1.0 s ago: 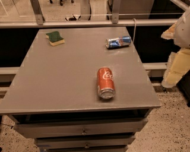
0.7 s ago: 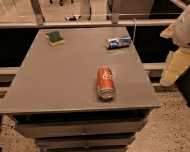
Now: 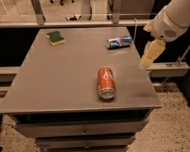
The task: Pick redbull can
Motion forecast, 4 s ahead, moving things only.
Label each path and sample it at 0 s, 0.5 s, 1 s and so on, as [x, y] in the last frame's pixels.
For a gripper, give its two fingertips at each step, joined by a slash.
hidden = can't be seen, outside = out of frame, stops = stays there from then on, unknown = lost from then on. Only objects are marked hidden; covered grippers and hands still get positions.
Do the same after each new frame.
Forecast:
blue and silver Red Bull can: [118, 42] [118, 42] [118, 42] [118, 42] [118, 42] [118, 42] [118, 43] [115, 41] [114, 40]
robot gripper: [142, 66]/[145, 28] [132, 58]/[136, 25] [126, 53]/[132, 26] [121, 51]/[128, 26] [117, 50]/[123, 26] [115, 51]/[121, 30] [113, 48]/[116, 36] [111, 46]/[114, 35] [111, 44]/[113, 35]

